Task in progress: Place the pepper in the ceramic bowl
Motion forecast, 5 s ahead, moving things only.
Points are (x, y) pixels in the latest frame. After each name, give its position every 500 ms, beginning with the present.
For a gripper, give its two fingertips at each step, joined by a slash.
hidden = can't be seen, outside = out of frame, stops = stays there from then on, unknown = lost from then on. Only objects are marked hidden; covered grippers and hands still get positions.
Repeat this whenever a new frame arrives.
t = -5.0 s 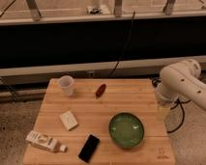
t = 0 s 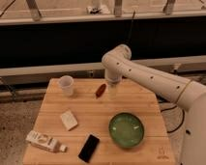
robot's right gripper: (113, 99)/(107, 80) (111, 100)/(106, 81) (111, 100)/(106, 82) (110, 101)/(106, 84) (109, 101)/(105, 85) (108, 101)/(103, 85) (106, 100)/(101, 85) (102, 101)/(97, 86) (102, 101)/(97, 87) stops

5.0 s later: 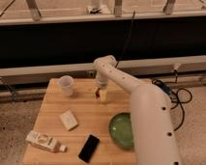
robot's right gripper: (102, 102)/(97, 88) (102, 102)/(97, 88) (102, 103)/(96, 89) (102, 103)/(96, 89) (101, 102)/(96, 90) (100, 101)/(97, 91) (101, 97)/(100, 93) (102, 95)/(102, 93) (103, 97)/(101, 93) (104, 97)/(102, 93) (104, 100)/(101, 91)

